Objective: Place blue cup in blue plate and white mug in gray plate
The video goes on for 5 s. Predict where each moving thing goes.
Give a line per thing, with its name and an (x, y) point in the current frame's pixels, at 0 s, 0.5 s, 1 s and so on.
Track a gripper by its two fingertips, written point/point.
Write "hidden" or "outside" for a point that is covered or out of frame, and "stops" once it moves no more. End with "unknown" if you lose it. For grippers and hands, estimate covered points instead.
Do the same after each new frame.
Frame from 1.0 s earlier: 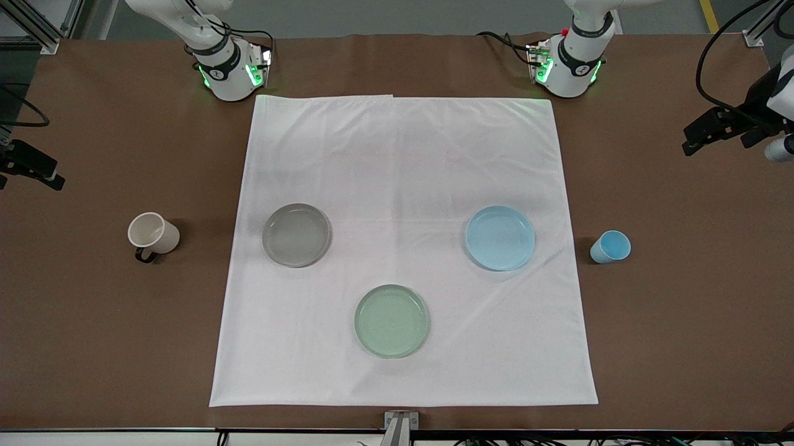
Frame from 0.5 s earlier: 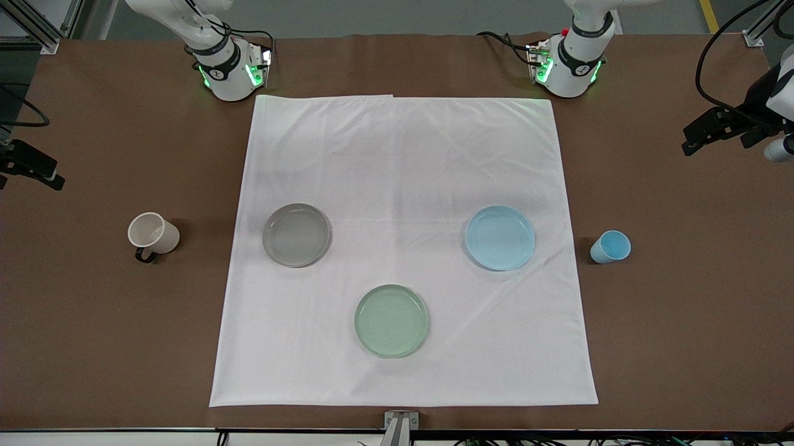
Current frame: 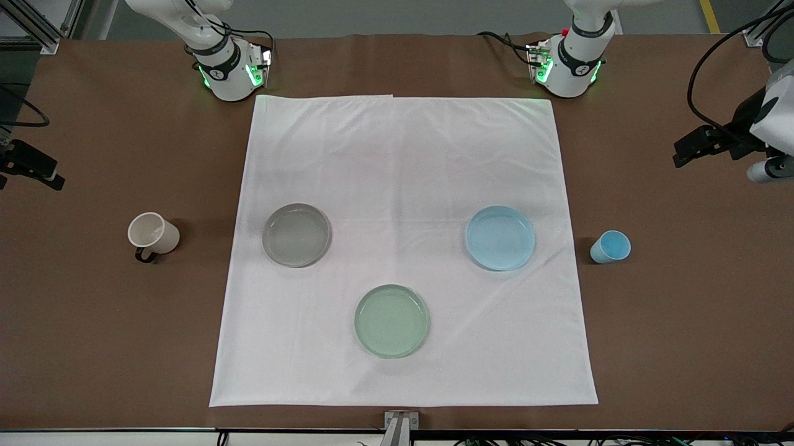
white mug: (153, 235) (153, 235) (153, 235) (153, 235) (153, 235) (153, 235) (152, 235) (157, 231) (175, 222) (243, 207) (271, 218)
blue cup: (610, 247) (610, 247) (610, 247) (610, 247) (610, 247) (609, 247) (598, 243) (553, 232) (506, 231) stops
robot's left gripper: (677, 163)/(728, 157) (668, 174)/(717, 168) (649, 211)/(691, 204) (620, 239)/(653, 232) (612, 248)/(637, 243) (614, 246)/(624, 244) (610, 243)/(612, 242) (544, 226)/(545, 225) (508, 228)/(509, 228) (505, 239)/(521, 233) (569, 250)/(605, 233)
robot's right gripper: (6, 184)/(60, 185) (23, 194)/(74, 195) (51, 225)/(94, 229) (91, 255)/(126, 259) (114, 253)/(145, 259) (129, 252)/(150, 257) (136, 254)/(146, 256) (137, 258)/(144, 258) (167, 249)/(174, 248) (242, 236)/(250, 235) (267, 245)/(275, 245)

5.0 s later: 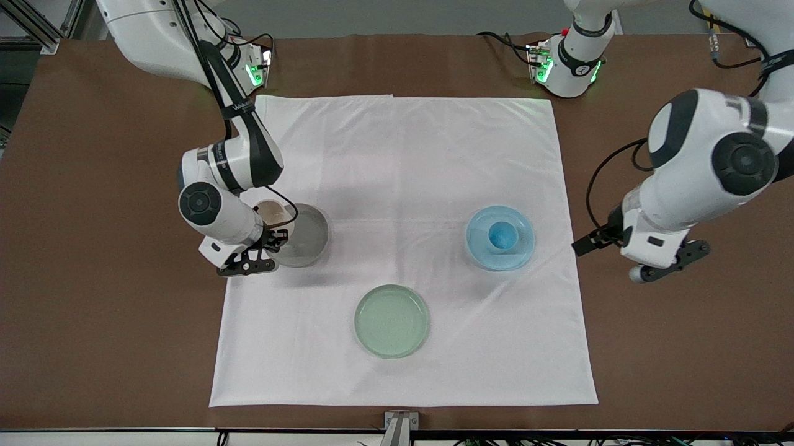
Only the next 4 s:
white mug: (273, 219) (288, 225) (293, 228) stops
robot's left gripper: (576, 249)/(612, 232) (677, 206)/(725, 193) (681, 162)/(733, 156) (658, 143)/(708, 136) (665, 143)/(715, 135) stops
robot's right gripper: (268, 246)/(275, 245) (281, 252)/(288, 251) (289, 253)/(296, 253) (273, 241)/(299, 240) (165, 178)/(206, 180) (99, 172)/(139, 174) (54, 178)/(97, 181) (6, 177)/(57, 181) (5, 184)/(57, 187)

